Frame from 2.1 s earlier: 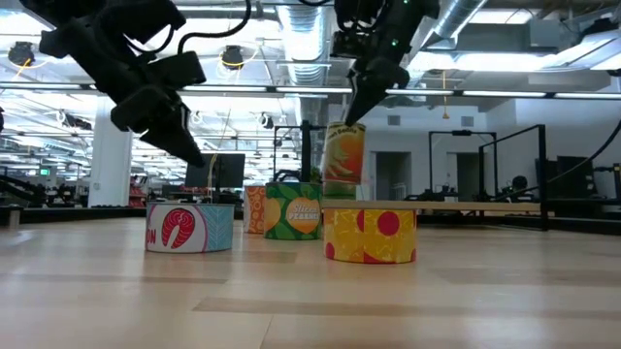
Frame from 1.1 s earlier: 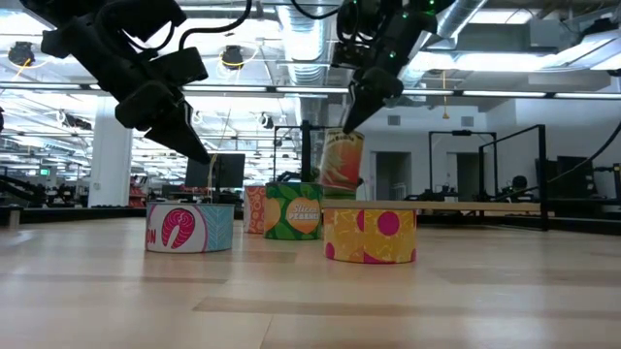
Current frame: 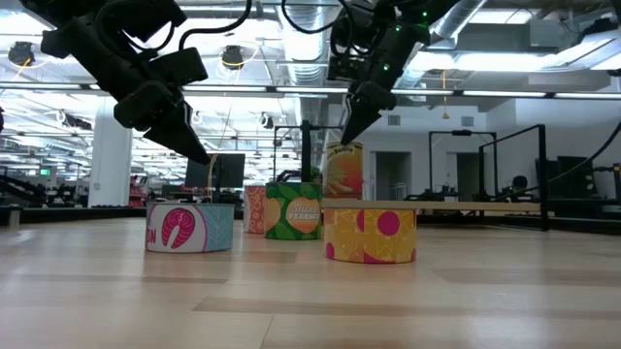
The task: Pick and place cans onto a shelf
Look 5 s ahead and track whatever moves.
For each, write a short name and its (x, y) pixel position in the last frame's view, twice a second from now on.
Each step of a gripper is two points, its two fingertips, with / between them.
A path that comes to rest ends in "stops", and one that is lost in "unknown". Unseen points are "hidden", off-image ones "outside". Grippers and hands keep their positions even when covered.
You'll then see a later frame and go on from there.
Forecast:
blue tomatoes can: hidden hidden hidden hidden hidden hidden hidden hidden hidden (519, 191) (403, 197)
robot's right gripper: (342, 143)/(342, 142) (337, 137)/(336, 136) (406, 112)/(404, 113) (580, 66)/(575, 71) outside outside outside outside outside (504, 161)/(502, 162) (409, 172)/(409, 172)

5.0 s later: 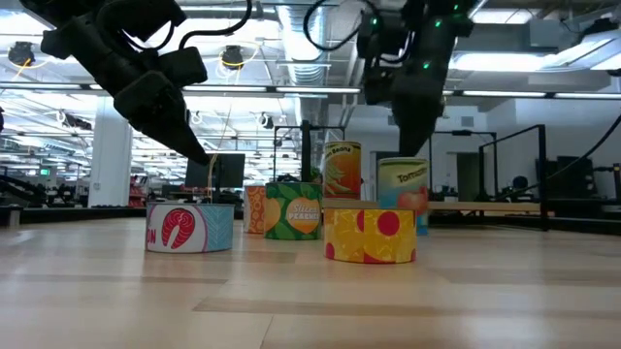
blue tomatoes can: (403, 197) (409, 197) (413, 198) (413, 198) (413, 198) (411, 198) (411, 198) (411, 198) (411, 198) (405, 187) (397, 168)
robot's left gripper: (207, 163)/(207, 162) (207, 163)/(207, 162) (207, 163)/(207, 162) (203, 166)/(204, 165) (203, 166)/(203, 165) (203, 166)/(203, 166) (203, 167)/(203, 166) (200, 168)/(201, 168) stops
robot's right gripper: (409, 172)/(409, 172) (393, 149)/(393, 150) (417, 147)/(415, 147) (417, 127)/(417, 129) (401, 150)/(399, 152) (406, 169)/(401, 170) (405, 153)/(401, 152) (404, 172)/(400, 172) (408, 172)/(407, 172) (409, 164)/(409, 164) (391, 133)/(391, 134)

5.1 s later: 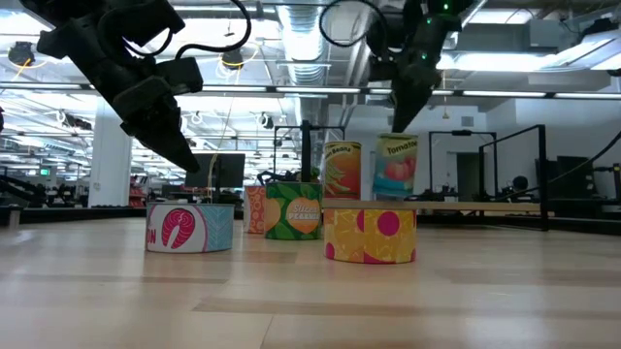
blue tomatoes can: (395, 165) (390, 167) (389, 166) (388, 168) (386, 170) (385, 171) (386, 172) (386, 172) (386, 173) (383, 174) (381, 175)
robot's right gripper: (393, 136)/(393, 136) (387, 148)/(387, 148) (386, 151)/(385, 152) (381, 145)/(381, 145) (382, 139)/(382, 140) (382, 139)/(381, 140) (385, 141)/(385, 141) (412, 143)/(411, 144) (400, 159)/(399, 159) (388, 158)/(387, 158) (379, 155)/(379, 155)

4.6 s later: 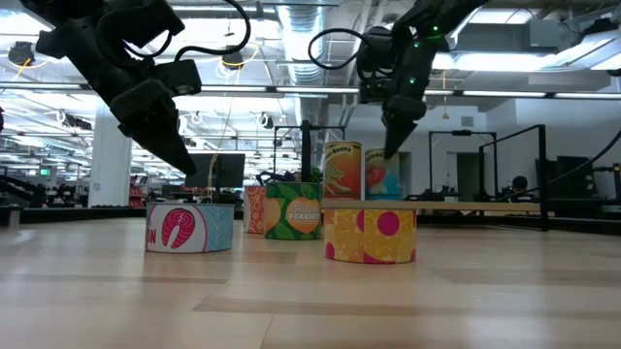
small pink patterned can: (266, 209) (266, 209) (266, 209) (266, 209) (266, 209) (323, 210) (337, 210) stops
green sliced peaches can: (293, 211) (293, 211) (293, 211) (293, 211) (293, 211) (293, 211) (340, 212) (387, 212) (387, 212) (387, 212) (397, 212)
white and blue salmon can: (189, 228) (189, 228) (189, 228) (189, 228) (189, 228) (189, 228) (189, 228) (199, 228) (251, 228) (302, 229) hidden
yellow can with pink dots: (370, 236) (370, 236) (370, 236) (370, 236) (370, 236) (370, 236) (370, 236) (373, 236) (390, 237) (406, 237) (412, 238)
robot's left gripper: (194, 173)/(194, 173) (194, 173)/(194, 173) (194, 173)/(194, 173) (200, 169)/(200, 168) (212, 207)/(213, 208) (237, 208)/(237, 208) (248, 171)/(248, 171) (107, 204)/(105, 204) (228, 211)/(228, 211) (230, 221)/(230, 221) (341, 196)/(341, 196)
robot's right gripper: (386, 158)/(386, 157) (378, 155)/(378, 155) (374, 153)/(373, 152) (451, 124)/(448, 127) (538, 118)/(530, 122) (563, 107)/(553, 110) (559, 106)/(549, 108) (554, 107)/(545, 109) (555, 106)/(546, 109) (570, 106)/(560, 108) (577, 106)/(567, 108)

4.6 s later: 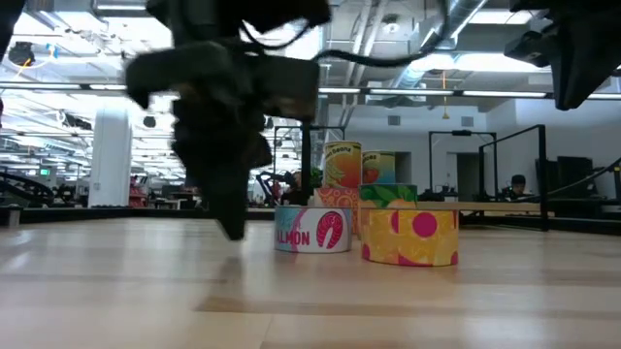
small pink patterned can: (337, 210) (337, 210) (337, 210) (337, 210) (337, 210) (385, 211) (401, 211) stops
green sliced peaches can: (387, 212) (399, 212) (412, 212) (424, 212) (433, 212) stops
robot's left gripper: (241, 237)/(241, 237) (322, 196)/(322, 196) (299, 201)/(299, 201) (395, 171)/(395, 171) (294, 190)/(294, 190) (355, 184)/(355, 184) (238, 187)/(238, 187) (206, 200)/(206, 200) (226, 166)/(226, 166) (222, 178)/(222, 178) (224, 179)/(224, 179)
robot's right gripper: (575, 106)/(564, 108) (578, 105)/(567, 107) (579, 105)/(568, 107) (575, 105)/(564, 107) (574, 105)/(564, 107) (574, 105)/(564, 107) (465, 98)/(464, 98) (422, 112)/(420, 113) (403, 172)/(401, 171) (391, 186)/(384, 183) (396, 192)/(386, 188)

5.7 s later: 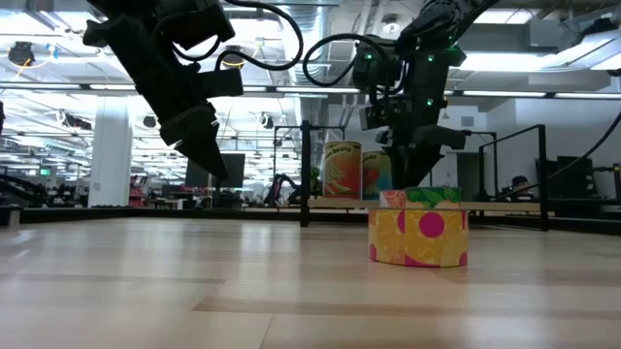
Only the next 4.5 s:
small pink patterned can: (401, 211) (411, 211) (411, 205) (411, 205) (405, 180) (403, 159) (421, 161) (436, 178) (438, 181) (423, 181)
robot's right gripper: (405, 197)/(397, 194) (404, 196)/(402, 196) (403, 196)/(403, 196) (403, 196)/(403, 196) (398, 182)/(398, 182) (394, 149)/(394, 149) (416, 151)/(416, 151) (434, 170)/(434, 170) (443, 172)/(444, 172) (423, 171)/(423, 170)

